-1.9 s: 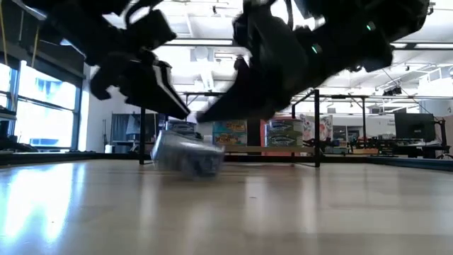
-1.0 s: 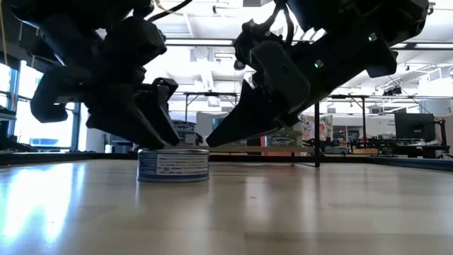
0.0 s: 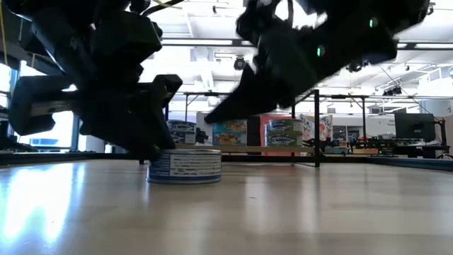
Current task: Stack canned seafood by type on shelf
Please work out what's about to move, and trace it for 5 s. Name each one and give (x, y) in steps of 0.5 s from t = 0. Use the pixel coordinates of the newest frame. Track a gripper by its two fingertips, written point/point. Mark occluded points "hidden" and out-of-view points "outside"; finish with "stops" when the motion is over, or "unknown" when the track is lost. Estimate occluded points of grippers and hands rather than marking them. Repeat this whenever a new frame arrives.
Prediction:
dark blue tuna can: (185, 166) (190, 156) (192, 161) (194, 165) (185, 165) (169, 163) (176, 157) (184, 152) (194, 129) (250, 145) (251, 146)
robot's left gripper: (162, 166)/(146, 174) (178, 136)/(178, 136) (190, 112)/(190, 112) (156, 127)/(156, 127) (175, 149)/(175, 149) (137, 153)/(137, 153) (164, 162)/(164, 162) (165, 160)/(165, 160) (187, 136)/(187, 136) (176, 144)/(176, 144) (183, 140)/(183, 140)
robot's right gripper: (206, 125)/(207, 125) (241, 152)/(244, 150) (231, 175)/(236, 170) (227, 175)/(231, 173) (216, 165)/(220, 165) (215, 163)/(219, 164) (216, 161)/(219, 163) (208, 138)/(215, 144) (179, 95)/(186, 104) (203, 106)/(209, 109) (273, 129)/(278, 126)

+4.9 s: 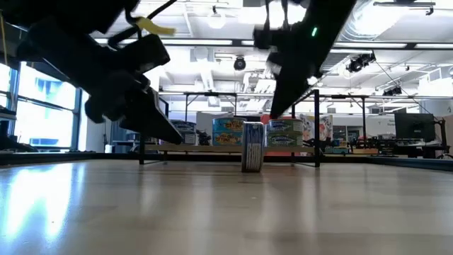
dark blue tuna can: (253, 147) (242, 146) (227, 146) (218, 147) (213, 147) (209, 148) (204, 157) (202, 160) (205, 161) (210, 153) (218, 141)
robot's left gripper: (181, 141)/(181, 141) (186, 120)/(186, 120) (200, 100)/(199, 102) (208, 102)/(205, 113) (208, 112)/(205, 125) (207, 123)/(201, 134) (209, 117)/(202, 131) (205, 139)/(190, 154) (200, 158)/(200, 159) (207, 135)/(207, 135) (216, 118)/(216, 118)
robot's right gripper: (273, 115)/(276, 113) (233, 129)/(236, 133) (281, 159)/(285, 156) (242, 138)/(253, 135) (230, 134)/(239, 137) (230, 132)/(240, 136) (230, 132)/(241, 136) (285, 173)/(292, 168) (258, 135)/(259, 136) (253, 133)/(249, 113) (236, 150)/(235, 126)

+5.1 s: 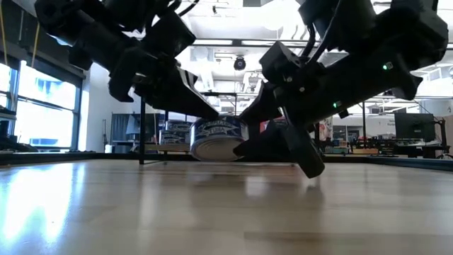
dark blue tuna can: (219, 139) (217, 134) (208, 132) (204, 132) (175, 103) (176, 83) (178, 110) (180, 118) (179, 120) (178, 123) (178, 124)
robot's left gripper: (217, 116)/(217, 116) (225, 91)/(223, 91) (215, 106)/(203, 115) (213, 113)/(207, 118) (179, 82)/(173, 89) (175, 64)/(172, 71) (180, 100)/(179, 108) (180, 109)/(176, 121) (174, 101)/(169, 117) (171, 80)/(169, 95) (185, 120)/(185, 127)
robot's right gripper: (234, 151)/(233, 127) (223, 137)/(224, 129) (214, 130)/(218, 126) (210, 130)/(214, 128) (203, 40)/(209, 50) (213, 56)/(217, 65) (217, 66)/(221, 74) (218, 70)/(222, 78) (218, 73)/(223, 81) (217, 74)/(222, 82) (214, 71)/(221, 80)

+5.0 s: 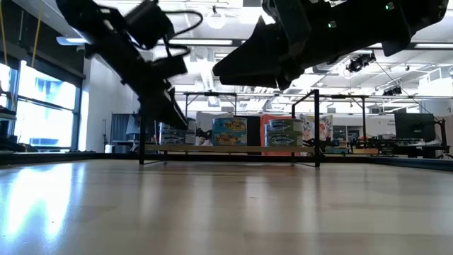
robot's left gripper: (185, 120)/(185, 127) (177, 128)/(178, 134) (176, 82)/(177, 83) (131, 54)/(126, 45) (128, 36)/(116, 20) (148, 35)/(142, 25) (128, 39)/(123, 30) (127, 40)/(121, 32) (128, 46)/(123, 37) (109, 40)/(103, 31) (108, 54)/(101, 49)
robot's right gripper: (214, 71)/(221, 80) (214, 62)/(221, 72) (277, 21)/(281, 33) (381, 40)/(371, 61) (324, 31)/(314, 46) (326, 14)/(316, 28) (356, 32)/(347, 42) (353, 59)/(349, 63) (371, 79)/(369, 81) (373, 76)/(371, 78) (367, 81)/(366, 82)

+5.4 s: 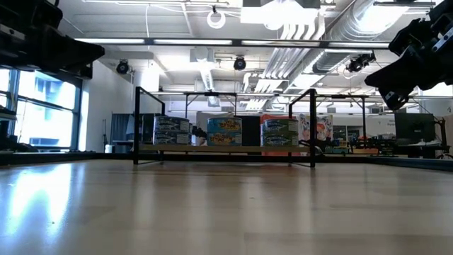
robot's left gripper: (103, 52)/(102, 51) (100, 59)/(100, 58) (101, 61)/(100, 61) (102, 62)/(101, 61) (102, 63)/(102, 63) (102, 63)/(101, 63) (102, 63)/(102, 63) (106, 62)/(106, 62) (105, 62)/(105, 62) (107, 67)/(107, 67) (110, 86)/(110, 86)
robot's right gripper: (367, 81)/(366, 82) (367, 81)/(366, 82) (371, 43)/(369, 44) (365, 38)/(364, 39) (363, 57)/(362, 58) stops

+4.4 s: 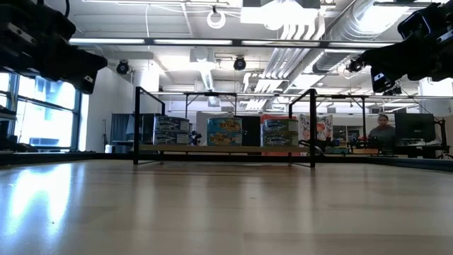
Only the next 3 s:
robot's left gripper: (103, 61)/(103, 61) (110, 84)/(110, 84) (105, 52)/(105, 52) stops

